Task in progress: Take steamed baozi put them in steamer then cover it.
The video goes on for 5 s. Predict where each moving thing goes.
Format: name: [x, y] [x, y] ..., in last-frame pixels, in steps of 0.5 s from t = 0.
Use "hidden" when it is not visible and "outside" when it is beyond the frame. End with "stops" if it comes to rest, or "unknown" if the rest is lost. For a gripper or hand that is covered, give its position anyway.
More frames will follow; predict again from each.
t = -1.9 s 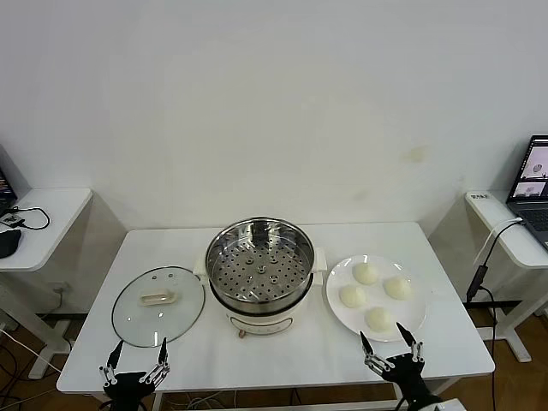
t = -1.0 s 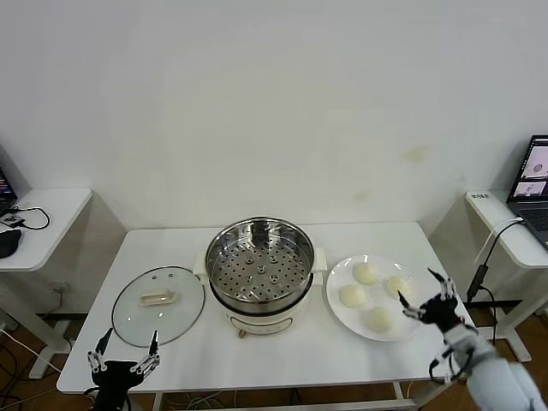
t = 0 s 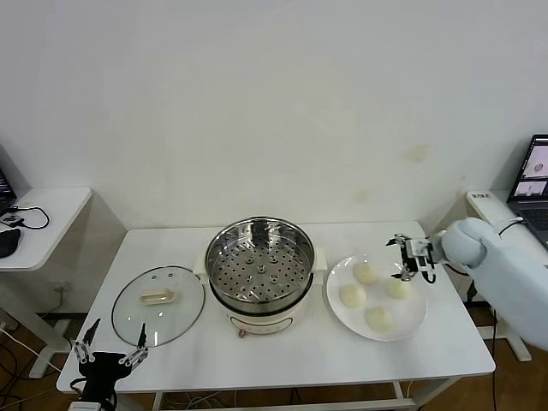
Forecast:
white baozi: [366, 273] [366, 273] [366, 273] [366, 272] [367, 268] [360, 242] [328, 218] [271, 218] [257, 233] [258, 240] [260, 241]
robot's left gripper: [122, 328] [113, 326] [110, 327] [110, 327] [110, 327] [114, 324] [114, 319] [109, 318] [106, 319] stops
robot's right gripper: [389, 267] [380, 274] [370, 269] [369, 271] [372, 266] [364, 235] [312, 199] [264, 216] [259, 234] [262, 238] [263, 225]

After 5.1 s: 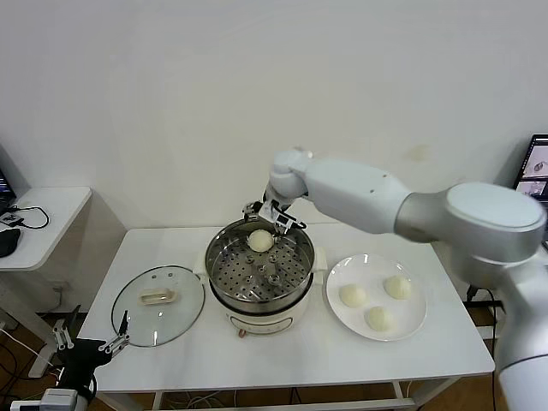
white baozi: [353, 295] [353, 295] [353, 295] [353, 295] [353, 295] [353, 295] [360, 275] [366, 255] [324, 212] [253, 227] [247, 239]
robot's left gripper: [104, 315] [101, 307] [98, 306] [96, 312] [95, 313] [95, 314] [94, 312] [99, 305] [97, 305] [89, 305] [88, 305]
robot's right gripper: [265, 219] [319, 214] [369, 254] [371, 279] [362, 290] [358, 295] [362, 287] [370, 243] [312, 208] [252, 230] [236, 252]

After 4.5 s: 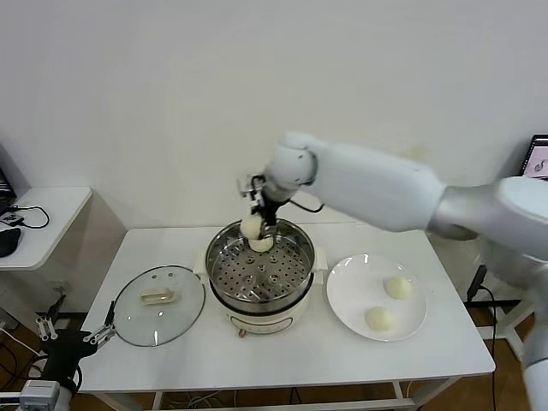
white baozi: [253, 227] [247, 239] [240, 250] [233, 262] stops
white baozi: [378, 319] [378, 319] [378, 319] [378, 319] [378, 319] [378, 319] [378, 319] [378, 319] [378, 318] [381, 307] [377, 271]
robot's left gripper: [89, 305] [88, 305] [87, 306] [87, 304] [94, 303] [99, 308] [100, 312] [97, 314] [97, 313] [98, 311] [99, 307]
robot's right gripper: [252, 230] [236, 252] [237, 257] [247, 245] [313, 234] [382, 266] [398, 305] [389, 315] [381, 315] [385, 309] [382, 264]

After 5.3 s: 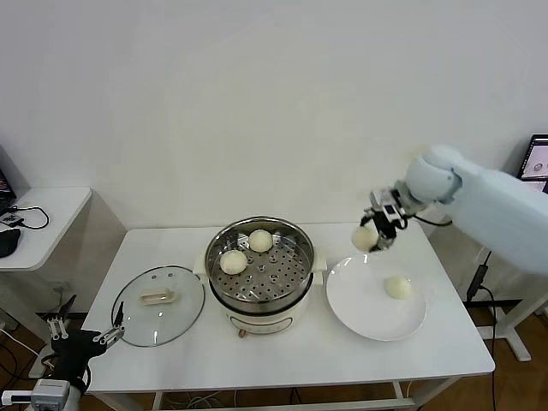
white baozi: [365, 238] [301, 220] [273, 251] [251, 277] [249, 285] stops
robot's left gripper: [99, 306] [93, 305] [87, 305] [85, 306] [85, 308] [84, 305] [88, 300] [97, 300] [97, 305] [92, 307] [91, 308]
robot's right gripper: [363, 230] [297, 222] [261, 258] [254, 275] [253, 282] [259, 267] [304, 239] [380, 253] [410, 276] [405, 281] [403, 286]

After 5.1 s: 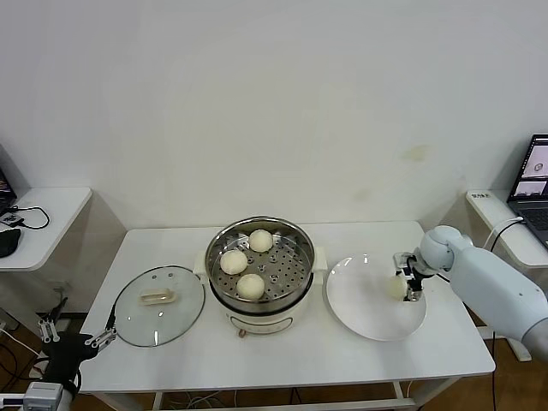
white baozi: [397, 287] [400, 284] [393, 251] [342, 217] [283, 234] [283, 244] [282, 255] [282, 261] stops
robot's left gripper: [91, 308] [89, 307] [93, 301] [96, 298] [91, 296] [88, 295] [89, 295] [89, 294] [93, 295] [96, 298] [102, 302]
robot's right gripper: [403, 286] [405, 283] [396, 247] [344, 215] [289, 233] [286, 254] [286, 258] [292, 243] [295, 223] [333, 209] [399, 261]

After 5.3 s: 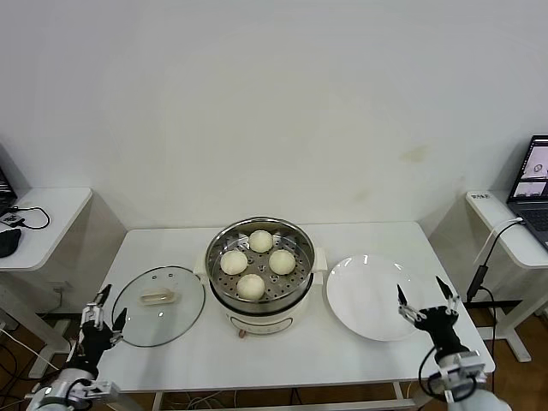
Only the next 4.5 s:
glass lid with cream handle: [158, 306] [158, 306] [158, 306] [158, 306] [158, 306] [159, 305] [151, 302] [124, 292] [122, 272] [171, 254]
robot's left gripper: [116, 303] [144, 304] [152, 293] [150, 285] [152, 283] [153, 282] [149, 282] [126, 272] [99, 245] [164, 230]
robot's right gripper: [422, 286] [432, 311] [434, 321] [434, 326] [433, 329] [429, 331] [427, 331] [418, 328] [410, 325] [404, 322]

